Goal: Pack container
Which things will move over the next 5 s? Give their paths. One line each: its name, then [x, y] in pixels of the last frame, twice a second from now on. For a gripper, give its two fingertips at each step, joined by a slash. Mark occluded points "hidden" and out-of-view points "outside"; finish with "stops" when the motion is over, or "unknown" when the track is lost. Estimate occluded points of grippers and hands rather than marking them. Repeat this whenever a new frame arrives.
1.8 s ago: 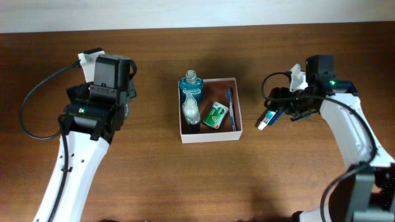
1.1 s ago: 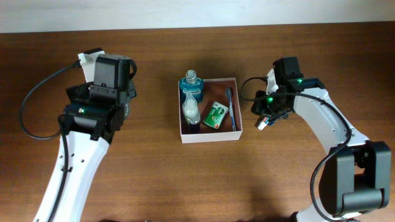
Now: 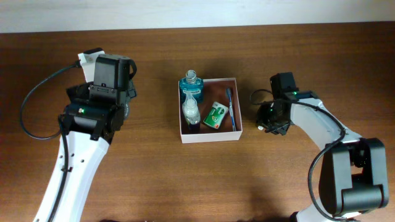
teal and white toothpaste tube: [269, 117] hidden hidden [270, 117] [270, 108] [261, 86] [234, 91] [228, 107] [225, 115] stops
robot's right gripper: [258, 122]/[265, 126] [259, 127]/[262, 129] [258, 125]/[266, 129] [264, 126]/[268, 128] [267, 129]/[268, 130] [260, 104]/[262, 105] [234, 109]/[236, 109] [231, 111]/[245, 109] [268, 101]/[287, 104] [269, 108]/[290, 111] [275, 112]/[285, 116]

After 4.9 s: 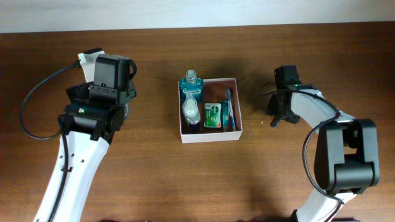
blue razor: [280, 115] [280, 115] [280, 116] [275, 107] [246, 107] [227, 112] [224, 114] stops
robot's right gripper: [274, 111]/[288, 116] [277, 114]/[281, 116] [279, 115]/[279, 115] [282, 107]/[282, 107] [244, 102]/[244, 102] [227, 105]/[245, 102] [235, 103]/[255, 100] [294, 150]/[334, 138] [302, 152]/[343, 142] [316, 128]/[356, 130] [305, 122]/[338, 126]

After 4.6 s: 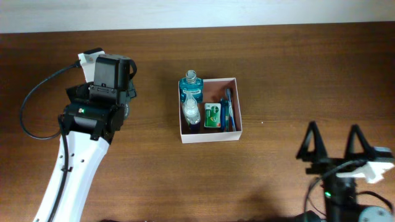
robot's left gripper: [80, 92]/[116, 80] [80, 92]/[116, 80] [80, 92]/[116, 80] [80, 92]/[116, 80] [80, 92]/[116, 80] [80, 92]/[116, 80] [80, 92]/[116, 80] [81, 94]/[117, 83] [63, 143]/[101, 127] [83, 166]/[111, 148] [84, 152]/[109, 136]
robot's right gripper: [312, 121]/[349, 125] [307, 123]/[341, 127] [296, 125]/[332, 126] [288, 126]/[323, 127] [277, 134]/[309, 134] stops

